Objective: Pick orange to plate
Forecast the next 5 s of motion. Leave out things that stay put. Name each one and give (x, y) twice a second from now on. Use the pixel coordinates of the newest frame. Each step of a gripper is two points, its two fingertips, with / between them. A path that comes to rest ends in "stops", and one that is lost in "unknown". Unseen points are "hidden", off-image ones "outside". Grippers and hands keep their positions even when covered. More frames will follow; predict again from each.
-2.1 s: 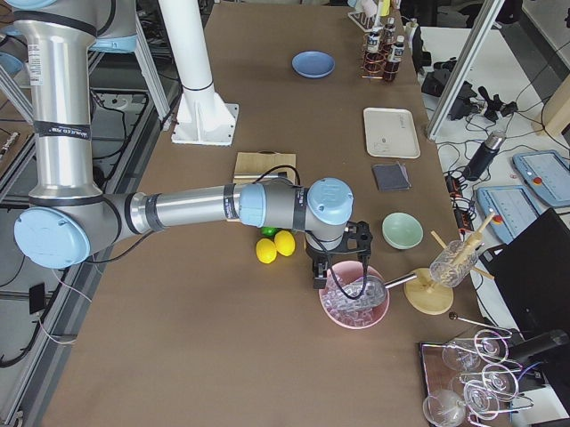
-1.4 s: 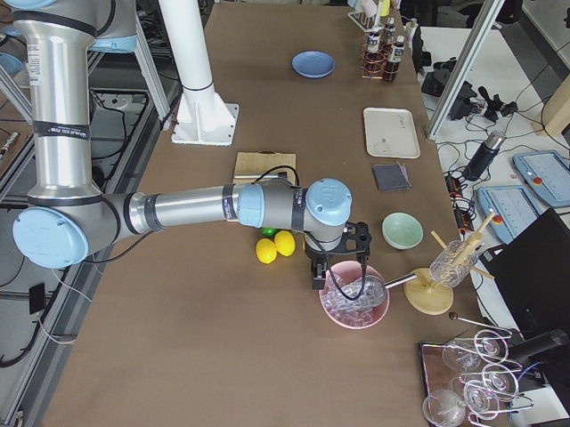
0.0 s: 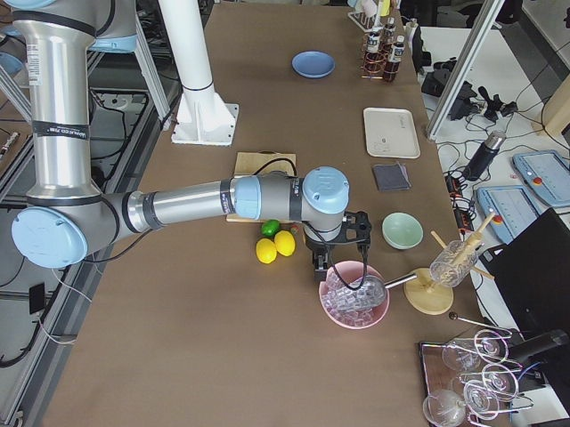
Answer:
robot's left gripper: outside outside outside outside outside outside outside outside outside (313, 15)/(311, 20) (316, 28)/(315, 34)
robot's right gripper: (318, 242)/(319, 274) (317, 242)/(318, 274) (317, 242)/(318, 274) (316, 244)/(317, 276) (316, 244)/(317, 276) (316, 242)/(317, 274) (316, 243)/(317, 275) (315, 243)/(315, 275) (318, 238)/(320, 270) (329, 223)/(330, 253) (338, 197)/(339, 224)

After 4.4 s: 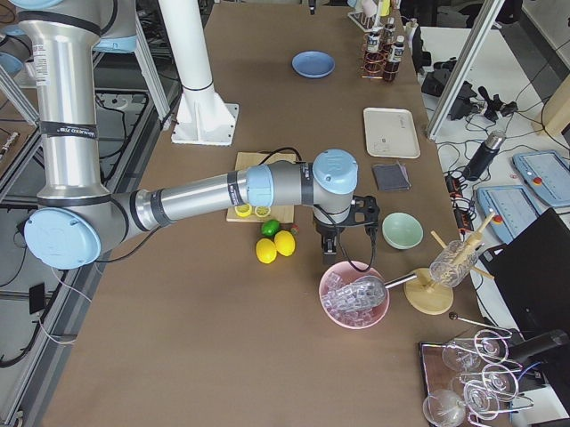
blue plate: (313, 64) (313, 64) (313, 64) (313, 64) (312, 64) (312, 64) (314, 63) (315, 71) (316, 86) (316, 101) (313, 110)
robot's left gripper: (312, 10)/(311, 16) (315, 24)/(314, 30) (317, 38)/(316, 44) (314, 49)/(312, 55) (311, 53)/(309, 59) (310, 58)/(310, 59) (312, 55)/(312, 56) (317, 52)/(317, 52) (318, 64)/(318, 65) (314, 92)/(314, 92) (307, 102)/(308, 102)
robot's right gripper: (326, 229)/(327, 260) (337, 203)/(337, 231) (340, 189)/(340, 215) (339, 187)/(339, 213) (338, 186)/(339, 211) (338, 184)/(339, 209) (338, 181)/(339, 207) (343, 172)/(344, 197) (342, 163)/(343, 187) (340, 161)/(341, 181) (339, 180)/(340, 199)

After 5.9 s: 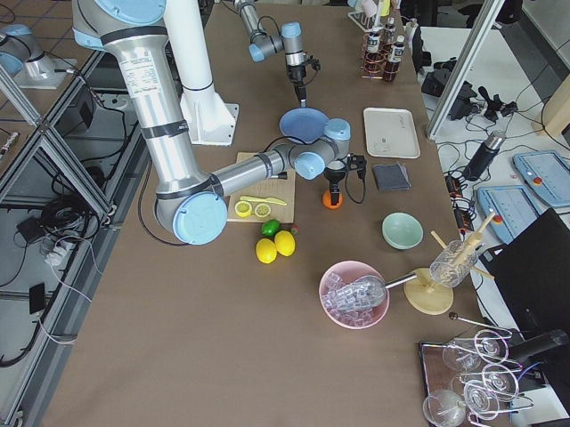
orange: (332, 198) (332, 198) (338, 184) (330, 164) (318, 144) (305, 123) stops
robot's left gripper: (300, 107)/(302, 109) (300, 103)/(304, 107) (305, 99)/(309, 103) (324, 72)/(326, 78) (326, 45)/(325, 53) (322, 38)/(322, 45) (322, 34)/(322, 41) (321, 30)/(321, 37) (321, 20)/(321, 27) (317, 1)/(315, 8) outside/(308, 3)
robot's right gripper: (332, 186)/(334, 204) (331, 190)/(332, 207) (336, 181)/(337, 195) (336, 139)/(337, 152) (319, 124)/(320, 135) (303, 117)/(304, 128) (304, 119)/(305, 129) (307, 117)/(309, 130) (318, 102)/(319, 116) (328, 123)/(332, 140) (338, 175)/(346, 196)

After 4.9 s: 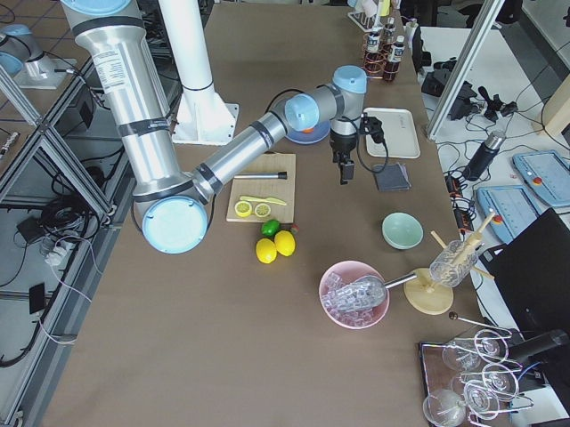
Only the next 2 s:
robot's left gripper: outside/(309, 4) outside outside outside outside
robot's right gripper: (336, 165)/(344, 185) (331, 235)/(339, 265) (312, 266)/(315, 299) (314, 266)/(317, 299) (317, 264)/(318, 297)

